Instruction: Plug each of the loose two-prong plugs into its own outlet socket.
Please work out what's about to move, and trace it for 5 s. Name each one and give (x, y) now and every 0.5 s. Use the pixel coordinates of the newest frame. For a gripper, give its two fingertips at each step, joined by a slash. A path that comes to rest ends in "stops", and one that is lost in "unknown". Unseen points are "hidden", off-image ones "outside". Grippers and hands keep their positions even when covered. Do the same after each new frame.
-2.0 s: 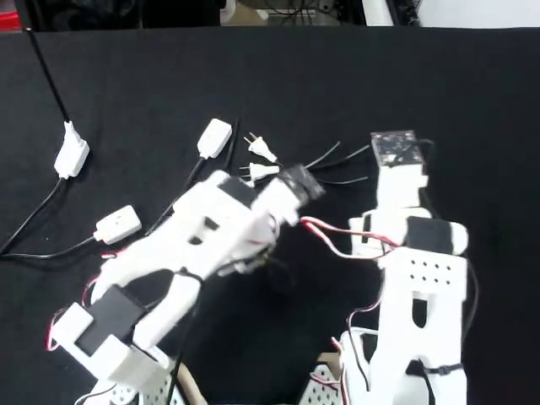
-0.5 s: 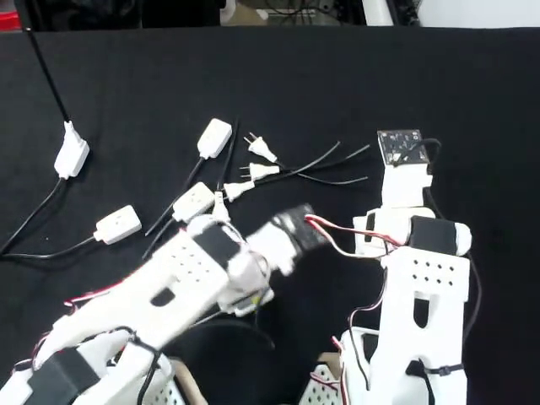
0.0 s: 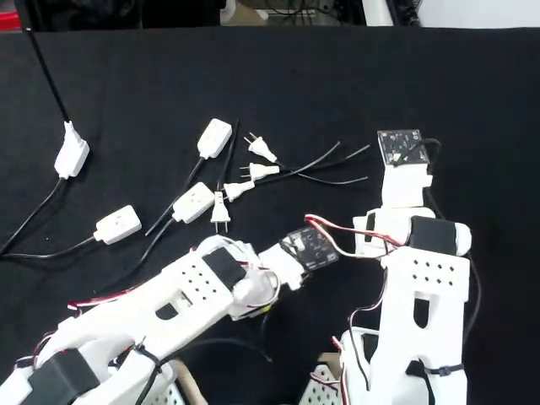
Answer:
white outlet socket with black cord: (251, 303) (248, 297) (247, 300) (252, 299) (256, 293) (256, 295) (256, 297) (246, 297) (233, 289) (248, 281) (269, 276)
left gripper: (245, 292)/(255, 313) (251, 282)/(263, 302) (248, 286)/(259, 307) (251, 287)/(264, 309) (256, 281)/(270, 303) (256, 282)/(269, 304) (255, 284)/(269, 305) (247, 283)/(260, 305) (234, 276)/(247, 297) (245, 270)/(257, 290) (265, 266)/(278, 288)

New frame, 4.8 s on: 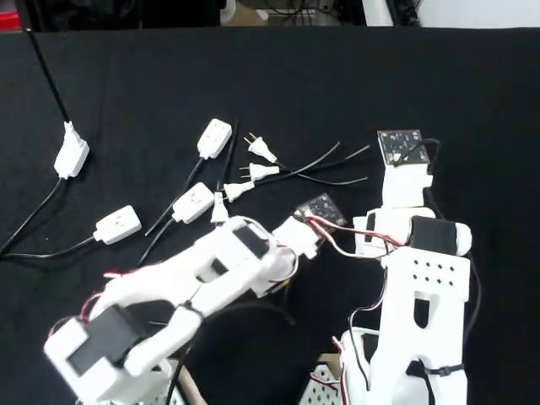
white outlet socket with black cord: (267, 280) (273, 270) (275, 265) (273, 262) (287, 286) (288, 284) hidden (283, 298) (278, 282) (267, 276) (264, 277)
left gripper: (262, 270)/(274, 290) (268, 259)/(284, 285) (264, 254)/(276, 274) (253, 242)/(266, 258) (243, 238)/(259, 254) (267, 272)/(286, 305) (289, 295)/(302, 327) (285, 285)/(301, 316) (278, 272)/(289, 296) (268, 264)/(281, 288) (266, 264)/(281, 291)
right gripper: (403, 225)/(390, 225) (403, 225)/(390, 225) (403, 225)/(390, 225) (403, 225)/(390, 225) (403, 225)/(390, 225) (403, 225)/(390, 225) (403, 225)/(390, 225) (410, 226)/(397, 225) (440, 230)/(427, 226) (467, 236)/(454, 230) (468, 236)/(456, 230)

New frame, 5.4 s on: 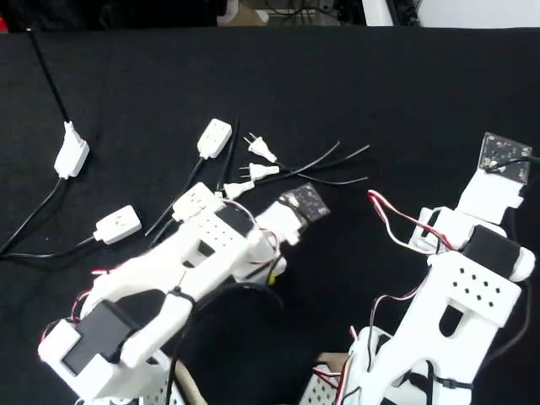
white outlet socket with black cord: (263, 269) (254, 251) stops
white two-prong plug with black cord: (262, 171) (262, 171) (262, 171) (262, 171) (262, 171) (262, 171) (262, 171) (262, 171) (267, 169) (280, 165) (290, 161)
white two-prong plug with black cord: (237, 190) (237, 190) (237, 190) (237, 190) (237, 190) (237, 190) (237, 190) (237, 190) (244, 191) (263, 195) (278, 197)
white two-prong plug with black cord: (220, 211) hidden (220, 211) (220, 211) (220, 211) (220, 211) (220, 211) (220, 211) (221, 214) (225, 222) (225, 229)
left gripper: (258, 259)/(271, 283) (251, 240)/(265, 261) (173, 213)/(203, 226) (124, 236)/(153, 244) (118, 255)/(143, 263) stops
right gripper: (465, 234)/(452, 228) (465, 234)/(452, 228) (418, 217)/(404, 215) (343, 178)/(323, 178) (298, 170)/(281, 158) (278, 174)/(265, 159) (273, 175)/(263, 161) (271, 176)/(264, 163) (275, 174)/(268, 162) (289, 167)/(279, 157) (301, 161)/(289, 156)

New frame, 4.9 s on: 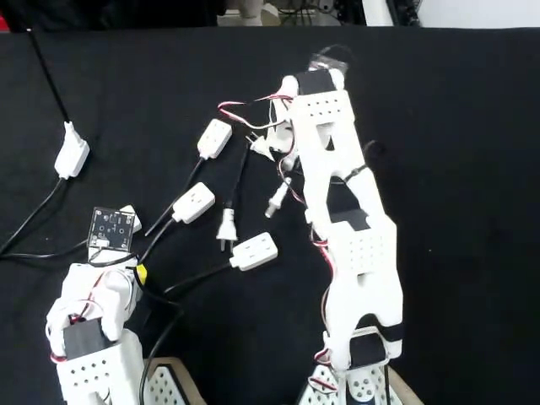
white two-prong plug with black cord: (227, 229) (215, 229) stops
right gripper: (300, 161)/(288, 154) (306, 160)/(294, 165) (301, 175)/(292, 184) (295, 181)/(286, 190) (289, 187)/(280, 197) (298, 183)/(288, 192) (305, 191)/(296, 201) (308, 206)/(300, 216) (307, 209)/(299, 220) (309, 215)/(299, 224) (303, 205)/(294, 215)

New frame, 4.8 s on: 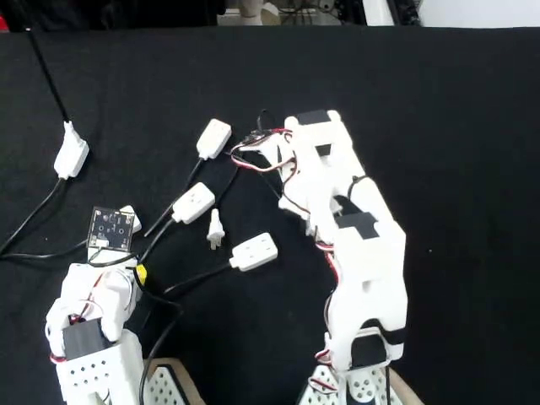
left gripper: (119, 259)/(143, 267) (118, 257)/(143, 266) (126, 221)/(163, 224) (143, 198)/(188, 201) (161, 199)/(207, 208) (143, 211)/(187, 218) (124, 222)/(167, 227) (110, 231)/(151, 236) stops
right gripper: (310, 215)/(300, 224) (293, 191)/(285, 202) (251, 197)/(243, 208) (237, 216)/(229, 227) (253, 231)/(245, 242) (270, 231)/(261, 241) (286, 231)/(277, 240) (299, 231)/(290, 240) (294, 230)/(287, 240) (292, 230)/(286, 240) (289, 233)/(284, 244)

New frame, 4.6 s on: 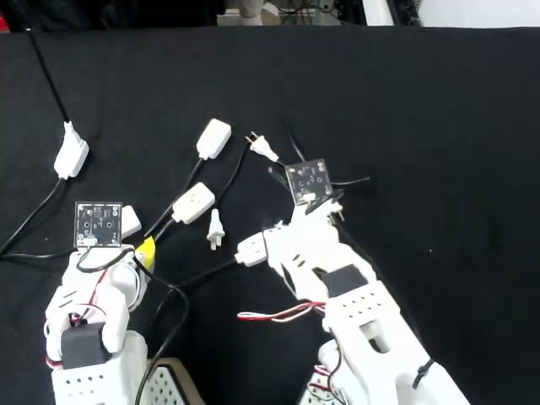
white outlet socket with black cord: (258, 247) (256, 252) (255, 256) (253, 261) (250, 269) (251, 269) (251, 269) (251, 269) (251, 269) (243, 270) (219, 260)
left gripper: (111, 233)/(152, 237) (111, 233)/(152, 237) (111, 233)/(152, 237) (111, 233)/(152, 237) (111, 233)/(152, 237) (111, 233)/(152, 237) (150, 235)/(186, 250) (195, 247)/(224, 270) (240, 259)/(262, 289) (246, 257)/(259, 280) (225, 243)/(240, 262)
right gripper: (292, 230)/(285, 240) (288, 234)/(284, 245) (284, 238)/(282, 250) (280, 242)/(281, 255) (274, 249)/(278, 262) (275, 248)/(274, 267) (287, 251)/(273, 271) (343, 247)/(324, 258) (399, 243)/(375, 245) stops

